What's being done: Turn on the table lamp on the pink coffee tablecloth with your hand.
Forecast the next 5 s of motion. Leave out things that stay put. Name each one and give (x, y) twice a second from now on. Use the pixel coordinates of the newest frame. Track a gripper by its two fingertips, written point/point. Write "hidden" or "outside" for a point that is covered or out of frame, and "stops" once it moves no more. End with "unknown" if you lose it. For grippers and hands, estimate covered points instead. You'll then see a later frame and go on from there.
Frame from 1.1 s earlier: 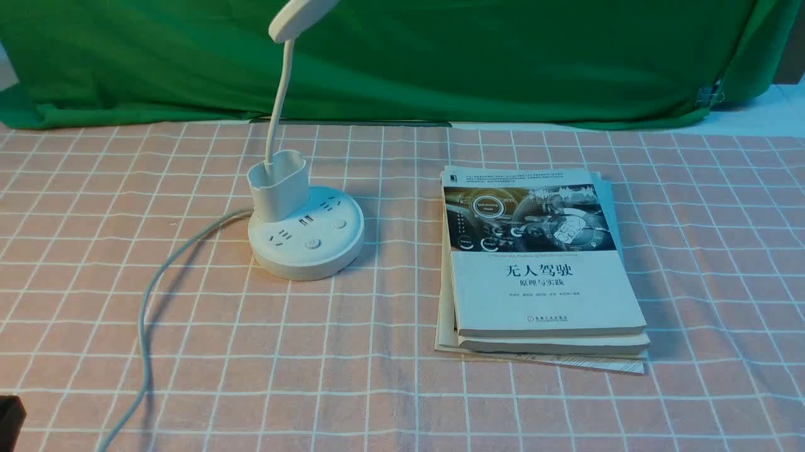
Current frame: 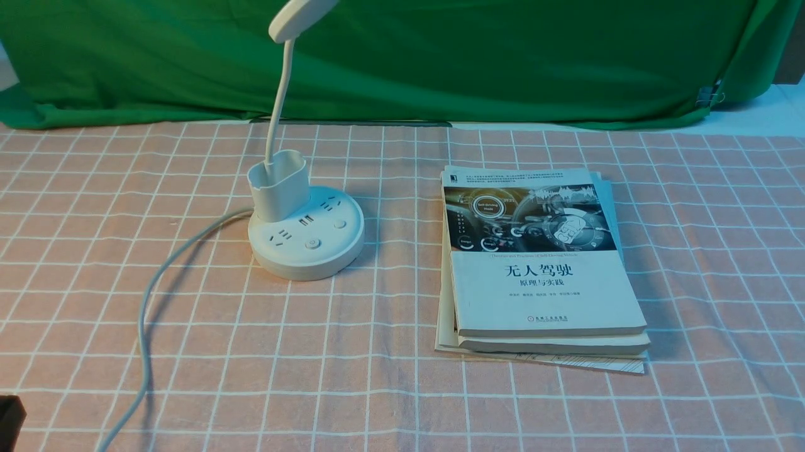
robot's left gripper: (16, 394)/(16, 394) outside outside outside (170, 283)/(171, 283) (345, 257)/(346, 257) (349, 196)/(351, 196) (347, 203)/(349, 204) (353, 212)/(354, 212) (347, 199)/(349, 199) (349, 210)/(351, 210)

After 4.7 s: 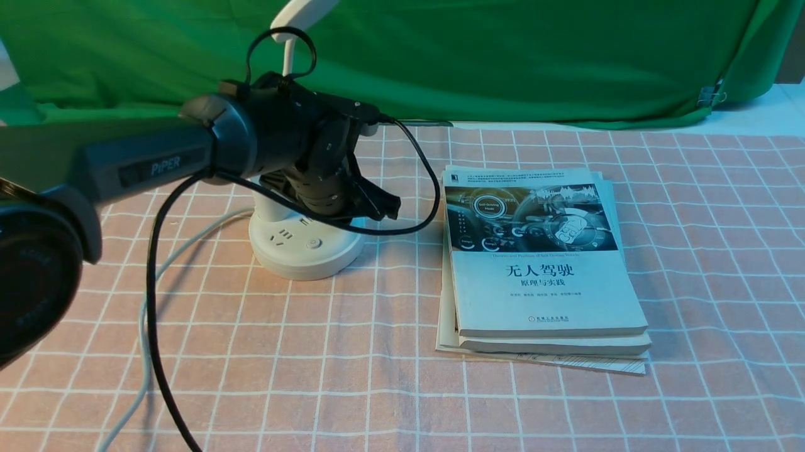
robot's left gripper: (348, 206)/(350, 207) (348, 213)/(349, 213) (303, 237)/(305, 237) (133, 262)/(135, 263) (18, 338)/(20, 339) (20, 341)/(23, 342) (3, 346)/(6, 347) outside (11, 393)/(14, 393) stops

